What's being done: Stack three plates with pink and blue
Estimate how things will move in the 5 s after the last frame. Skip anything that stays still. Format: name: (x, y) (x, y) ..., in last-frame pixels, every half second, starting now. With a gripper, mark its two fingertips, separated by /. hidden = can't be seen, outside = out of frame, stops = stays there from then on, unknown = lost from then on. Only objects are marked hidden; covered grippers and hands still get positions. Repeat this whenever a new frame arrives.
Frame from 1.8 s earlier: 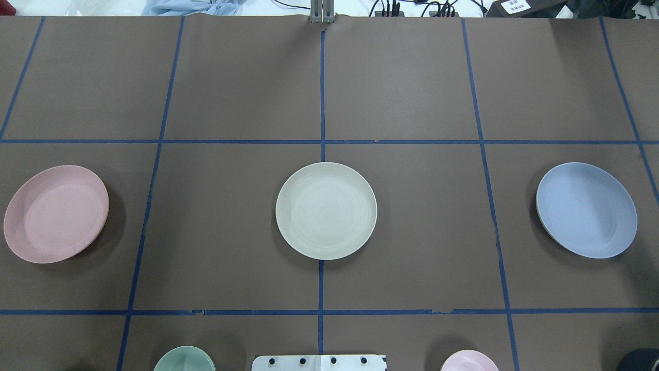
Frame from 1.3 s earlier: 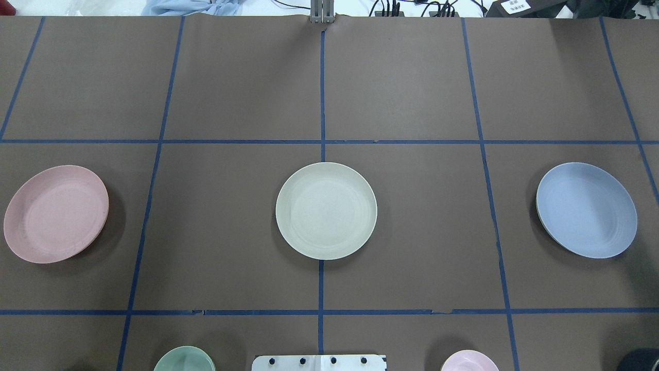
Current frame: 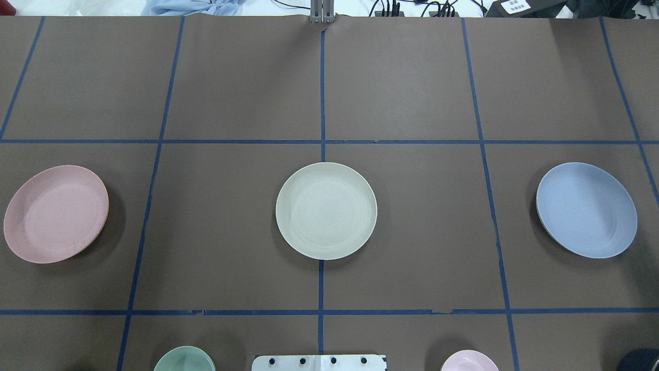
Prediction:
pink plate: (56, 213) (56, 213) (56, 213) (56, 213) (56, 213) (56, 213) (56, 213) (56, 213) (61, 213) (99, 201) (180, 168)
robot's left gripper: outside outside outside outside outside outside/(3, 207) outside/(15, 212) outside/(20, 214) (13, 212)/(16, 212) (47, 194)/(48, 194) (128, 178)/(130, 178)
robot's right gripper: outside outside outside outside outside outside outside outside outside (654, 175)/outside (634, 180)/outside

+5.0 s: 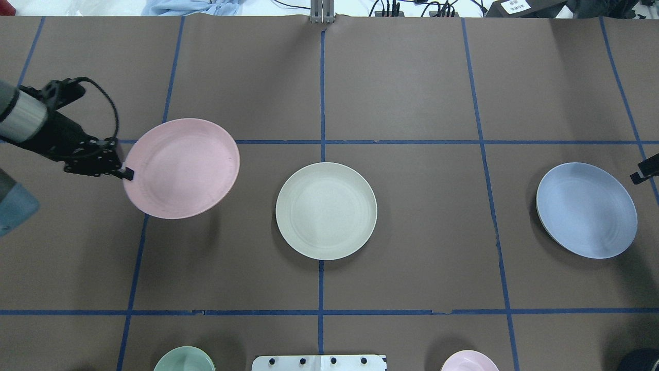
pink plate: (181, 168) (275, 182) (312, 194) (326, 203) (331, 209) stops
blue plate: (587, 210) (587, 210) (587, 210) (587, 210) (587, 210) (587, 210) (587, 210) (587, 210) (587, 210) (585, 210) (556, 184)
robot's left gripper: (130, 178)/(132, 178) (231, 194)/(233, 193) (266, 206)/(267, 206) (274, 207)/(276, 207) (275, 212)/(279, 210) (268, 213)/(289, 208) stops
robot's right gripper: (634, 180)/outside (625, 185)/(658, 181) (623, 185)/(656, 182) (622, 186)/(654, 182) (619, 188)/(652, 185) (614, 197)/(646, 193) (612, 204)/(644, 200) (611, 207)/(643, 203) (609, 207)/(637, 203) (618, 208)/(624, 207) (606, 190)/(608, 190)

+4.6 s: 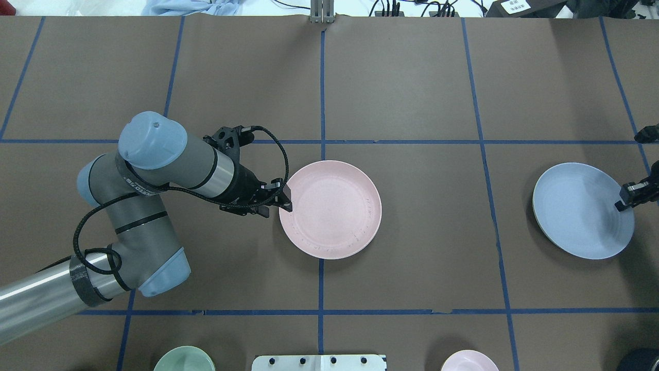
blue plate: (584, 210) (550, 178) (465, 154) (385, 170) (332, 188) (324, 197) (329, 208) stops
robot's left gripper: (267, 212)/(289, 207) (265, 208)/(287, 202) (208, 192)/(228, 186) (158, 186)/(178, 182) (156, 185)/(175, 182) (155, 185)/(175, 182) (155, 186)/(175, 182) (121, 176)/(140, 174) outside/(18, 145) outside outside
robot's right gripper: (618, 207)/(623, 206) (600, 183)/(602, 183) (516, 160)/(518, 160) (413, 186)/(415, 188) (376, 212)/(378, 214) (369, 212)/(372, 214) (361, 203)/(382, 216) (404, 170)/(437, 192) (521, 141)/(555, 157) (637, 144)/outside outside

